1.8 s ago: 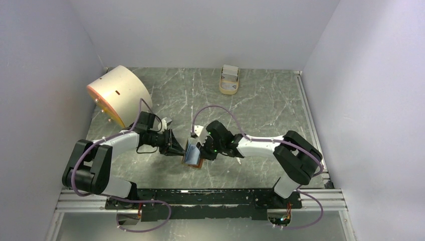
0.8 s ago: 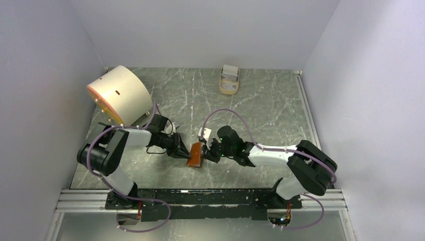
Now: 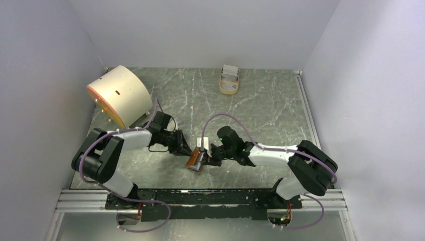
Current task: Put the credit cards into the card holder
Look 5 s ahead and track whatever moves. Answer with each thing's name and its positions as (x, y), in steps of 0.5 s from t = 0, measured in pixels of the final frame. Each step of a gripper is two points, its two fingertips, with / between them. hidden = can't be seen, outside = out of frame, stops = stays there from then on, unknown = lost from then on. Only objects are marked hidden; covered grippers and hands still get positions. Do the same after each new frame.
robot's left gripper: (191, 155)/(193, 154) (199, 157)/(201, 156) (202, 159)/(203, 158) (202, 158)/(204, 157) (197, 157)/(200, 156) (194, 159)/(198, 158) (194, 159)/(198, 158) (194, 160)/(197, 158) (193, 161)/(197, 159) (195, 162)/(198, 160) (196, 155)/(198, 154)
robot's right gripper: (201, 163)/(201, 162) (201, 161)/(201, 160) (205, 167)/(206, 160) (205, 148)/(211, 144) (214, 152)/(218, 153) (208, 159)/(213, 161) (208, 162)/(210, 163) (209, 161)/(209, 161) (207, 154)/(207, 154) (202, 156)/(202, 156) (203, 148)/(208, 147)

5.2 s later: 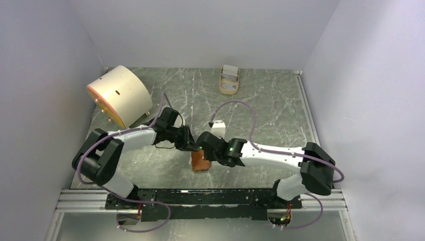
robot's right gripper: (206, 152)/(212, 152) (209, 156)/(211, 156) (208, 157)/(212, 156) (210, 157)/(210, 157) (207, 156)/(207, 156) stops

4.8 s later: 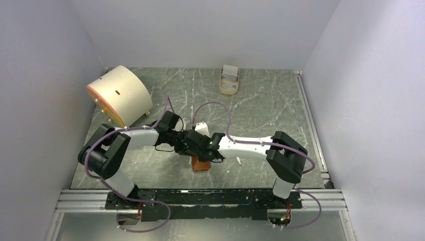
robot's left gripper: (196, 155)/(198, 155) (196, 155)/(198, 155) (196, 155)/(198, 155) (196, 156)/(198, 155) (196, 156)/(198, 155) (196, 156)/(198, 155) (196, 156)/(198, 155) (192, 157)/(194, 156) (184, 148)/(187, 146) (163, 118)/(178, 115) (151, 119)/(167, 117)
robot's right gripper: (203, 157)/(204, 156) (200, 157)/(204, 156) (203, 154)/(204, 154) (207, 156)/(209, 156) (203, 156)/(205, 156) (203, 156)/(205, 156) (201, 155)/(202, 155) (200, 156)/(201, 156) (202, 153)/(206, 152) (210, 127)/(230, 128) (223, 123)/(242, 126)

